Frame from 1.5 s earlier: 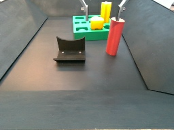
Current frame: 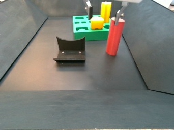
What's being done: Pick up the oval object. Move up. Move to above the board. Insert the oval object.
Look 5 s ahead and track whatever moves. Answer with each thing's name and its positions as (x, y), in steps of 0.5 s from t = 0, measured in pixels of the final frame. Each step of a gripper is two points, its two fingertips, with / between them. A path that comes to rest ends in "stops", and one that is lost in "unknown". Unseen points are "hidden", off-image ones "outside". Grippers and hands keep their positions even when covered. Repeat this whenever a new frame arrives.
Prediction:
red oval peg: (115, 37) (115, 37) (115, 37) (115, 37) (116, 37) (117, 36) (118, 36) (119, 31) (122, 23) (128, 12) (126, 7)
gripper: (91, 20)/(114, 25) (95, 22)/(115, 29) (105, 24)/(123, 31) (109, 25)/(126, 33) (110, 27)/(126, 35) (115, 29)/(123, 32) (115, 27)/(123, 30) (116, 22)/(124, 25) (119, 13)/(127, 16) outside outside

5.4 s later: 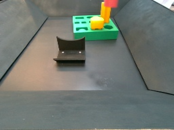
red oval peg: (111, 3) hidden hidden hidden (94, 3) (94, 4) (92, 5) (92, 6) stops

